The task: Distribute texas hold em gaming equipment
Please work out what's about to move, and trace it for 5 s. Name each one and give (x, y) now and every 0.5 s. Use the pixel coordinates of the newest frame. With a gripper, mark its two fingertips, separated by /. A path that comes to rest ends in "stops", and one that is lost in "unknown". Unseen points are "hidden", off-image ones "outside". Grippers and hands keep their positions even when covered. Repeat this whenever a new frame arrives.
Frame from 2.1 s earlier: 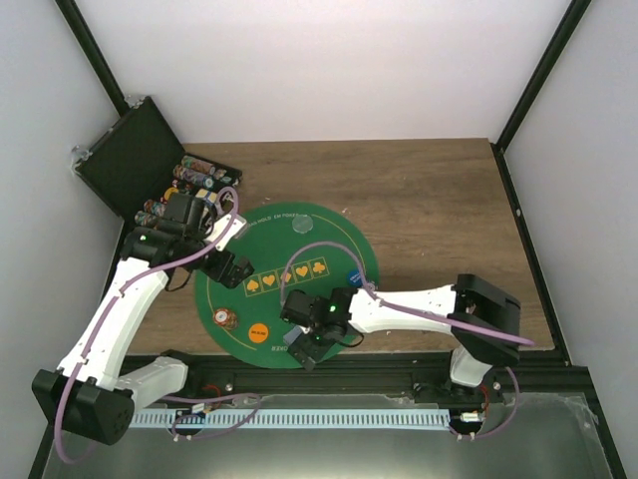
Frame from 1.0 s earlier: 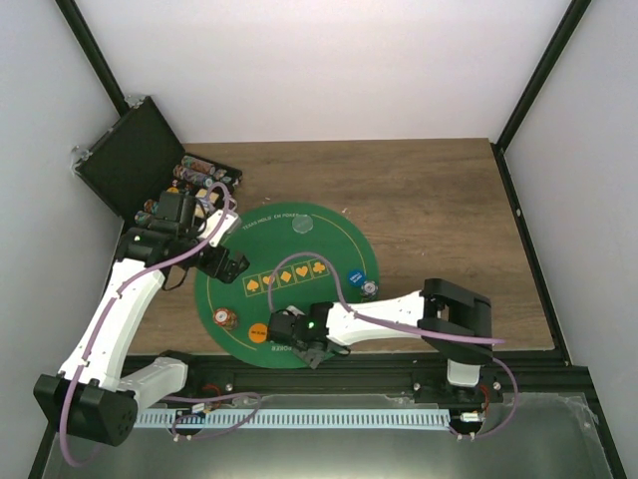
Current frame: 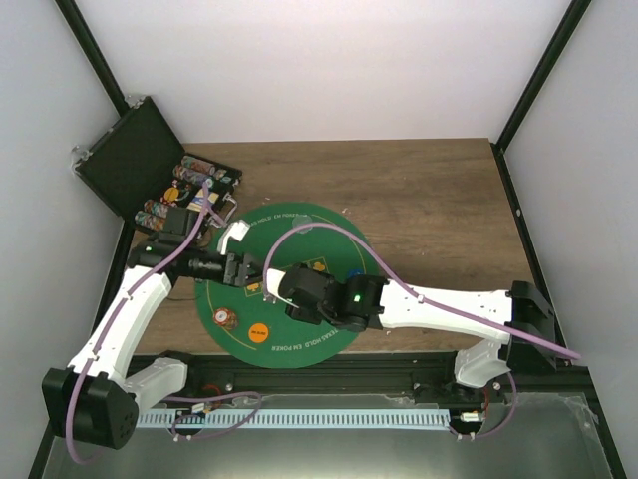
deck of blue-backed cards: (276, 293) (269, 288) (270, 286) (274, 284) (276, 279) (277, 273) (278, 270) (278, 270) (278, 269) stops
blue-backed playing card: (276, 293) (269, 288) (270, 286) (274, 284) (276, 278) (277, 272) (277, 268) stops
left gripper: (266, 266)/(264, 280) (262, 268)/(259, 283) (263, 268)/(260, 285) (267, 267)/(263, 283) (269, 265)/(266, 281) (270, 261)/(268, 274) (270, 260)/(268, 269) (268, 262)/(267, 267) (267, 262)/(266, 265) stops
right gripper: (278, 302)/(284, 282) (272, 298)/(278, 277) (272, 297)/(278, 275) (276, 296)/(282, 273) (278, 291)/(284, 268) (279, 286)/(286, 263) (279, 283)/(287, 260) (279, 283)/(287, 260) (280, 282)/(288, 259) (282, 280)/(290, 257) (284, 278)/(292, 255)

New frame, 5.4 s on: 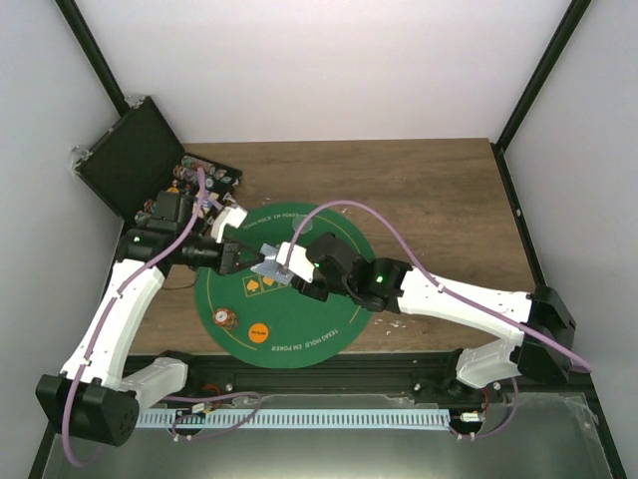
deck of blue-backed cards: (283, 264) (304, 246) (328, 230) (338, 227) (350, 221) (356, 219) (356, 221) (338, 237) (320, 241) (310, 242) (307, 241)
blue-backed playing card: (273, 264) (272, 274) (267, 303) (275, 340) (282, 346) (285, 345) stops
blue-backed playing card: hidden (304, 245) (328, 229) (338, 226) (350, 220) (356, 218) (356, 220) (338, 236) (320, 240) (309, 240) (303, 237)
left gripper: (265, 256)/(264, 260) (264, 263)/(262, 266) (262, 290)/(259, 293) (276, 327)/(273, 328) (285, 333)/(281, 334) (288, 333)/(284, 333) (292, 318)/(274, 314) (284, 249)/(264, 259) (300, 236)/(290, 247) (305, 229)/(300, 240) (299, 229)/(296, 235)
right gripper: (285, 276)/(294, 253) (304, 260)/(314, 238) (327, 242)/(339, 222) (337, 240)/(349, 219) (349, 235)/(361, 214) (354, 233)/(367, 212) (354, 235)/(367, 214) (337, 250)/(349, 229) (320, 253)/(331, 232) (310, 254)/(320, 233) (308, 254)/(317, 232)

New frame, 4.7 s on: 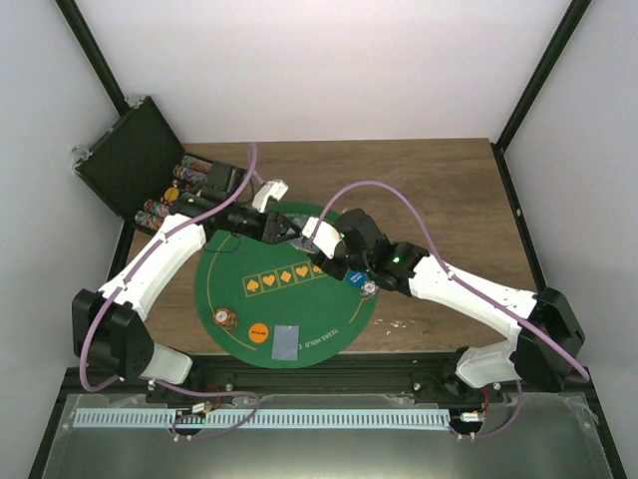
deck of blue-backed cards: (308, 242) (306, 241) (306, 241) (327, 226) (348, 212) (367, 199) (373, 202) (374, 203) (374, 203) (348, 215) (315, 230)
blue-backed playing card: (306, 238) (301, 236) (300, 236) (313, 238) (327, 240) (341, 243) (359, 250) (363, 252) (366, 257) stops
blue-backed playing card: hidden hidden hidden hidden hidden (367, 198) (373, 201) (374, 202) (374, 202) (348, 214) (315, 229)
left gripper: (303, 229)/(298, 238) (296, 229)/(294, 233) (292, 230)/(291, 233) (304, 232)/(303, 235) (317, 234)/(316, 237) (330, 237)/(329, 240) (351, 245)/(349, 248) (355, 248)/(352, 252) (357, 253)/(344, 263) (333, 233)/(322, 244) (304, 213)/(298, 223)
right gripper: (309, 254)/(318, 233) (307, 253)/(316, 232) (307, 253)/(316, 232) (326, 239)/(337, 219) (345, 225)/(359, 205) (363, 213)/(378, 194) (369, 216)/(384, 197) (370, 217)/(385, 198) (370, 217)/(385, 198) (345, 229)/(358, 209) (315, 244)/(325, 223)

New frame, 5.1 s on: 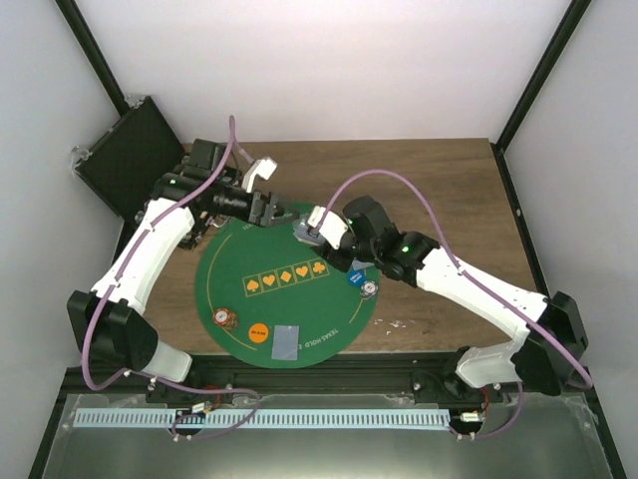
deck of blue-backed cards: (311, 233) (303, 234) (299, 235) (298, 235) (298, 235) (298, 235) (307, 231) (322, 226) (337, 221) (344, 219) (345, 221)
blue-backed playing card: (311, 232) (302, 233) (297, 232) (294, 230) (293, 230) (293, 230) (289, 254) (283, 293) (277, 332) (275, 346) (276, 345)
left gripper: (300, 211)/(295, 221) (300, 223)/(293, 232) (298, 228)/(292, 235) (292, 223)/(288, 228) (286, 219)/(284, 223) (285, 221)/(283, 225) (284, 246)/(281, 249) (281, 285)/(278, 287) (279, 323)/(275, 325) (279, 337)/(275, 337) (281, 334)/(276, 334)
right gripper: (311, 246)/(321, 225) (303, 247)/(312, 225) (299, 247)/(309, 226) (299, 247)/(309, 226) (299, 247)/(309, 226) (299, 247)/(309, 226) (308, 244)/(318, 222) (323, 239)/(333, 217) (337, 234)/(348, 212) (344, 233)/(355, 212) (345, 235)/(356, 213)

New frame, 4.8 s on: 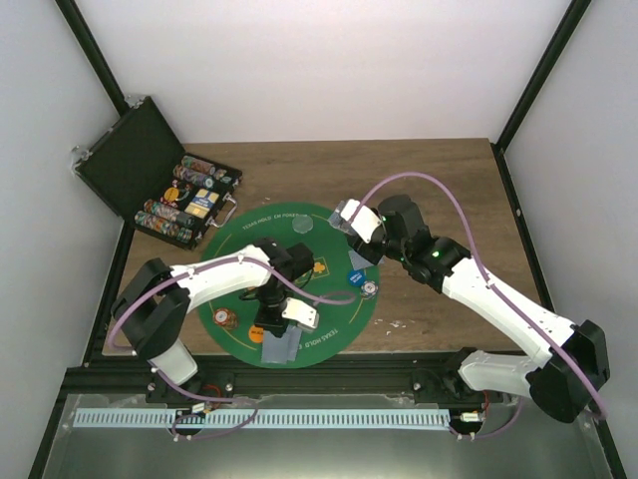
deck of blue-backed cards: (345, 221) (346, 221) (346, 221) (343, 224) (324, 239) (307, 247) (308, 246) (309, 244) (321, 235) (345, 216) (354, 211)
blue-backed playing card: (345, 219) (346, 219) (346, 219) (343, 222) (324, 238) (307, 246) (305, 244) (302, 241) (294, 230) (288, 215) (326, 233)
left gripper: (280, 335)/(276, 335) (283, 332)/(277, 331) (286, 326)/(271, 320) (280, 305)/(257, 300) (297, 230)/(280, 239) (305, 229)/(299, 239) (300, 229)/(296, 237) (296, 229)/(294, 235) (284, 221)/(283, 225) (276, 209)/(275, 212) (317, 227)/(316, 230)
right gripper: (345, 235)/(356, 213) (346, 235)/(357, 213) (346, 235)/(357, 213) (343, 238)/(353, 215) (325, 253)/(333, 230) (308, 260)/(316, 238) (310, 259)/(318, 237) (311, 257)/(319, 235) (322, 248)/(332, 226) (343, 230)/(356, 209) (353, 225)/(365, 204)

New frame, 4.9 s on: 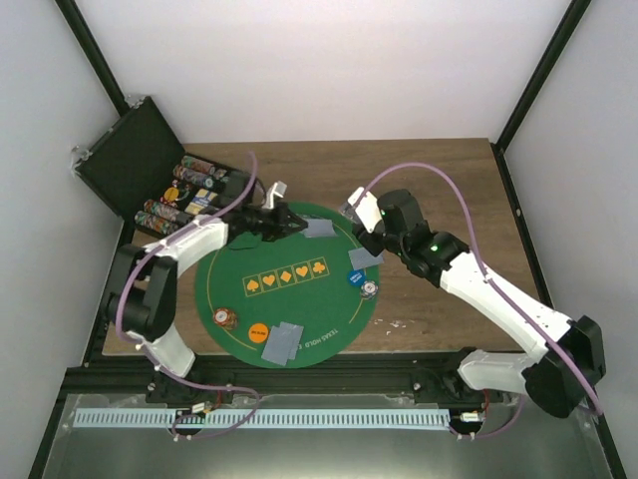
deck of blue-backed cards: (354, 211) (357, 214) (358, 214) (358, 216) (343, 224) (325, 233) (306, 242) stops
blue-backed playing card: (318, 229) (360, 248) (362, 253) (364, 254) hidden hidden hidden hidden hidden hidden hidden
blue-backed playing card: (354, 210) (357, 213) (358, 213) (358, 215) (343, 222) (325, 231) (306, 240) stops
left gripper: (308, 224)/(307, 227) (352, 241)/(350, 244) (355, 246)/(352, 250) (359, 235)/(349, 244) (345, 231)/(334, 242) (325, 230)/(317, 242) (306, 230)/(300, 242) (301, 227)/(296, 237) (297, 225)/(293, 232) (294, 228)/(292, 232) (292, 228)/(291, 232)
right gripper: (352, 225)/(365, 204) (355, 228)/(368, 207) (356, 228)/(369, 207) (356, 230)/(369, 209) (342, 237)/(354, 216) (325, 246)/(335, 224) (307, 255)/(316, 233) stops

